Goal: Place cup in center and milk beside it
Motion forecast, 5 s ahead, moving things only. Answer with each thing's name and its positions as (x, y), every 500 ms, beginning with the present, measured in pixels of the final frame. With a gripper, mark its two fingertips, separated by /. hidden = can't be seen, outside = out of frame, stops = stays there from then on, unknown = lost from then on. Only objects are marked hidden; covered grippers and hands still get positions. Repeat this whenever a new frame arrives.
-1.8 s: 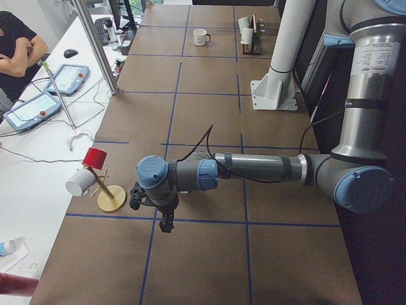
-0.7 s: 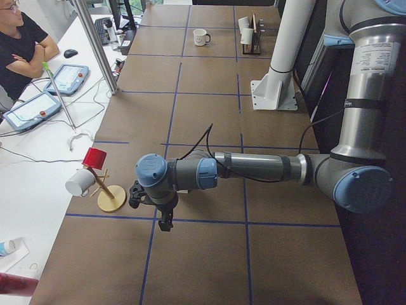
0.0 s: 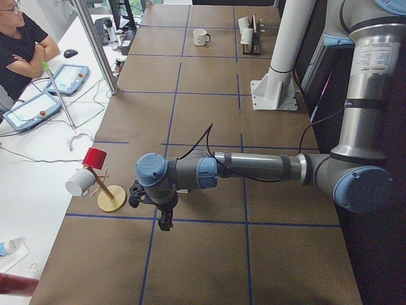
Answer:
white mug with dark handle: (201, 37) (201, 37) (201, 37) (201, 37) (201, 37) (201, 37) (201, 37) (198, 34) (193, 28) (187, 35) (187, 53)
left gripper: (165, 230)/(169, 226) (164, 229)/(168, 225) (163, 227)/(167, 223) (163, 226)/(167, 222) stops
right gripper: outside outside (192, 10)/(193, 8) (194, 18)/(195, 16) (197, 28)/(197, 26) (200, 34)/(200, 32) (200, 34)/(200, 32) (197, 30)/(197, 28) (193, 24)/(193, 22) (187, 29)/(188, 28) (188, 48)/(189, 45)

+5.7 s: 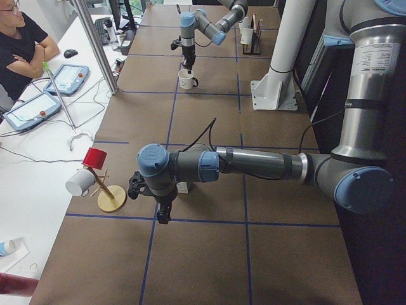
blue and white milk carton: (180, 176) (180, 176) (180, 176) (180, 176) (180, 176) (180, 176) (180, 176) (180, 176) (180, 176) (180, 175) (180, 155)
left gripper: (163, 224)/(166, 220) (163, 224)/(166, 220) (163, 218)/(166, 214) (162, 201)/(165, 198) (163, 188)/(166, 185) (167, 182)/(170, 178) (172, 176)/(175, 172) (174, 175)/(177, 170) (176, 174)/(178, 168) (178, 172)/(179, 166) (178, 149)/(178, 144)
right gripper: (189, 74)/(190, 72) (190, 76)/(190, 74) (188, 74)/(190, 71) (183, 62)/(188, 57) (179, 51)/(186, 46) (180, 43)/(186, 38) (181, 34)/(186, 29) (181, 33)/(186, 28) (181, 33)/(186, 28) (182, 33)/(186, 28) (184, 27)/(187, 23)

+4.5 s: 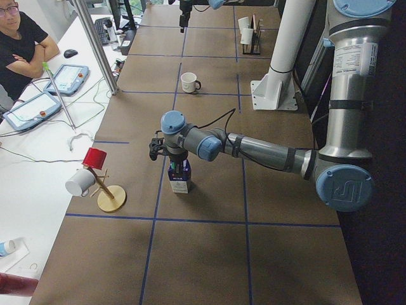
blue and white milk carton: (180, 176) (180, 156) (179, 136) (180, 117) (183, 104) (186, 91) (187, 86) stops
left gripper: (178, 173)/(179, 167) (178, 150)/(178, 145) (178, 127)/(178, 122) (178, 106)/(178, 102) (181, 93)/(181, 89) (184, 80)/(184, 76) (185, 75)/(185, 71) (185, 74)/(185, 70) (184, 73)/(184, 69) (183, 72)/(184, 68) (182, 80)/(183, 76)
right gripper: (181, 33)/(186, 28) (184, 27)/(187, 23) (186, 22)/(189, 18) (188, 17)/(190, 14) (189, 15)/(191, 12) stops

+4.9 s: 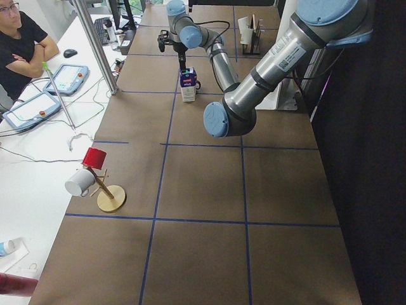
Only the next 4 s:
left gripper: (183, 71)/(183, 67) (178, 116)/(179, 112) (173, 162)/(175, 158) (171, 194)/(173, 190) (171, 213)/(173, 208) (171, 227)/(173, 223) stops

